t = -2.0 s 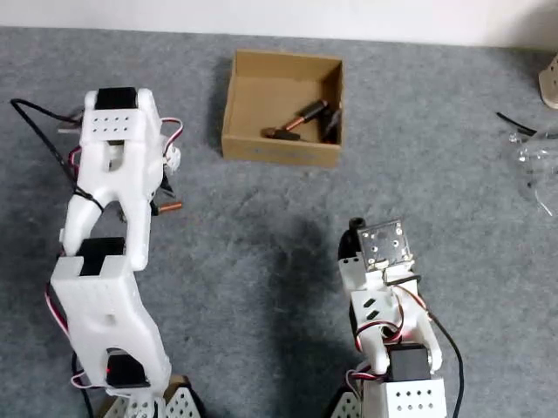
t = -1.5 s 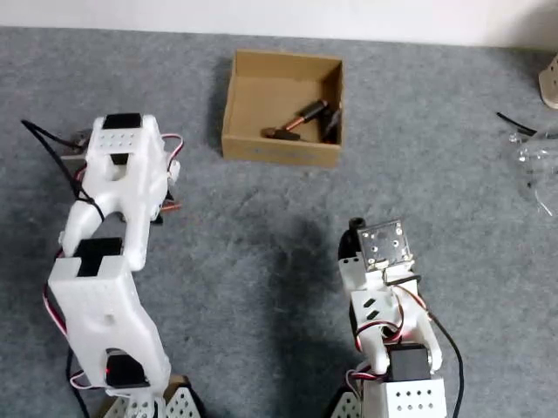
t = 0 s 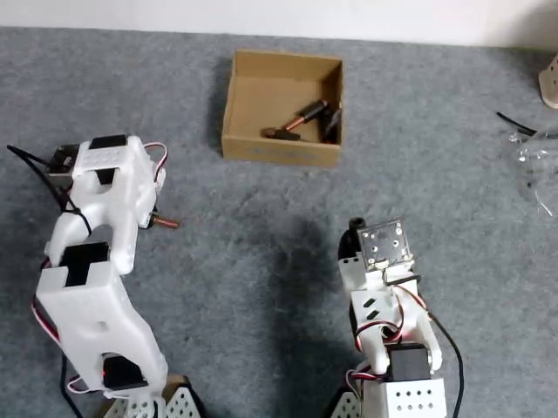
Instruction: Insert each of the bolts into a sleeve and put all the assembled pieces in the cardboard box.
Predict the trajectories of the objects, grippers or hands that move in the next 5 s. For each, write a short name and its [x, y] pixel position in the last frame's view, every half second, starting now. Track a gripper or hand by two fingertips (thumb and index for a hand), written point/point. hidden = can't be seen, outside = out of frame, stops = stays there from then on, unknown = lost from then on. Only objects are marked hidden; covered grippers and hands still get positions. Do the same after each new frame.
copper-coloured bolt: [154, 219] [154, 219] [180, 167] [154, 196] [135, 218] [146, 214] [157, 211] [164, 210] [167, 214] [170, 211] [181, 188]
black sleeve: [358, 231] [358, 231] [358, 231] [358, 231] [358, 232] [356, 237] [355, 242] [355, 249] [348, 242] [309, 226] [276, 240]
left gripper: [149, 226]/[156, 212] [149, 226]/[156, 212] [173, 172]/[185, 160] [148, 199]/[162, 190] [130, 219]/[146, 213] [141, 215]/[156, 209] [152, 210]/[166, 204] [159, 208]/[173, 202] [162, 211]/[176, 206] [165, 209]/[179, 203] [174, 187]/[189, 180]
right gripper: [349, 231]/[365, 227] [349, 231]/[365, 227] [349, 231]/[365, 227] [349, 231]/[365, 227] [348, 232]/[365, 228] [347, 237]/[364, 234] [345, 243]/[363, 239] [345, 250]/[362, 245] [338, 244]/[356, 238] [298, 225]/[316, 216] [264, 241]/[282, 228]

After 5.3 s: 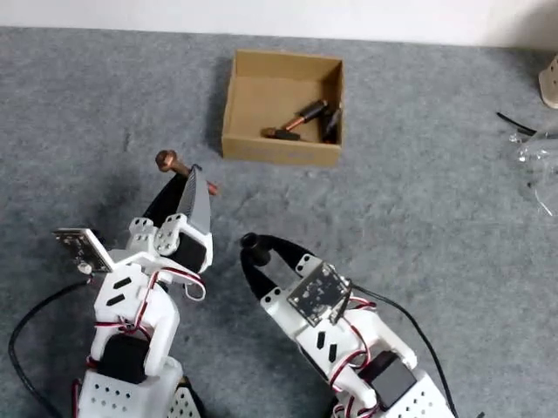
copper-coloured bolt: [187, 173] [203, 189] [219, 205] [231, 219] [232, 217] [239, 219] [239, 230] [250, 238] [254, 237] [269, 252] [274, 246]
black sleeve: [255, 249] [255, 250] [255, 252] [259, 250] [260, 251] [261, 251] [261, 250] [262, 248] [263, 247] [267, 249] [272, 244]
left gripper: [180, 174]/[195, 165] [197, 189]/[212, 182] [214, 203]/[228, 198] [224, 217]/[240, 212] [223, 213]/[239, 209] [230, 215]/[245, 211] [228, 225]/[244, 219] [239, 234]/[255, 228] [239, 231]/[263, 225] [242, 234]/[307, 244] [191, 212]/[242, 194]
right gripper: [244, 251]/[261, 236] [244, 252]/[260, 237] [244, 253]/[260, 239] [247, 254]/[262, 237] [248, 254]/[263, 237] [248, 255]/[264, 237] [248, 254]/[264, 236] [250, 253]/[265, 235] [251, 253]/[267, 234] [254, 249]/[271, 233] [259, 246]/[276, 230]

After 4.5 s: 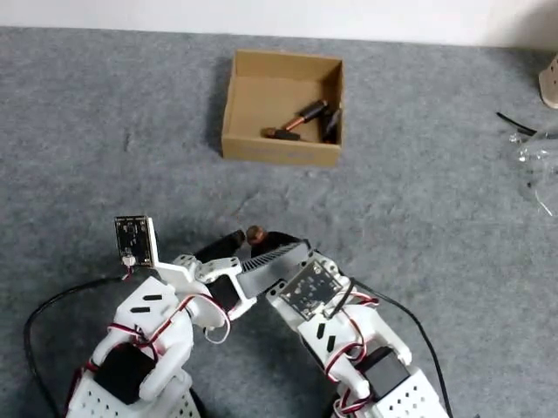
copper-coloured bolt: [269, 252] [274, 246] [282, 240] [299, 214] [311, 200] [314, 133] [312, 115] [309, 124] stops
black sleeve: [267, 249] [272, 244] [281, 239] [299, 215] [311, 201] [314, 134] [312, 115] [309, 125] stops
assembled bolt and sleeve: [306, 115] [306, 115] [306, 115] [306, 115] [306, 115] [306, 115] [306, 116] [303, 113] [297, 107] stops
left gripper: [242, 234]/[307, 244] [191, 212]/[242, 194] [177, 202]/[182, 199] [178, 203]/[183, 200] [177, 200]/[182, 199] stops
right gripper: [254, 249]/[271, 233] [259, 246]/[276, 230] [268, 239]/[284, 225] [286, 215]/[305, 201] [300, 203]/[318, 192] [305, 137]/[323, 130] [304, 118]/[321, 112] [301, 124]/[321, 118] [302, 121]/[328, 115] [309, 109]/[339, 103] [327, 92]/[363, 85]
human hand: outside outside outside outside outside [418, 409]/[453, 399] [412, 407]/[439, 394] [406, 404]/[424, 389] outside outside outside

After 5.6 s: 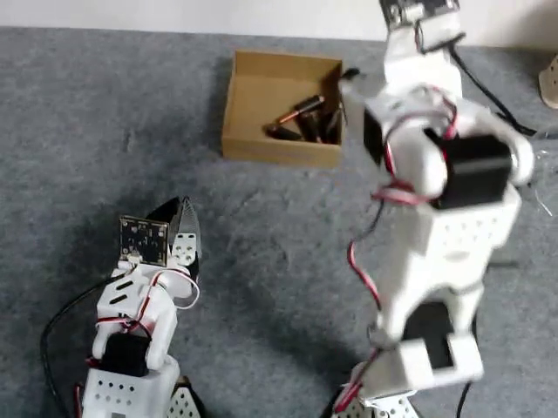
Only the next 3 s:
left gripper: [178, 198]/[187, 197] [178, 198]/[187, 197] [178, 198]/[187, 197] [182, 198]/[191, 198] [192, 201]/[201, 201] [197, 238]/[206, 240] [188, 274]/[198, 277]
right gripper: [349, 72]/[392, 63] [346, 180]/[386, 163] [335, 218]/[366, 202] [340, 233]/[370, 225] [344, 256]/[373, 254] [344, 286]/[373, 283] [344, 292]/[373, 289]

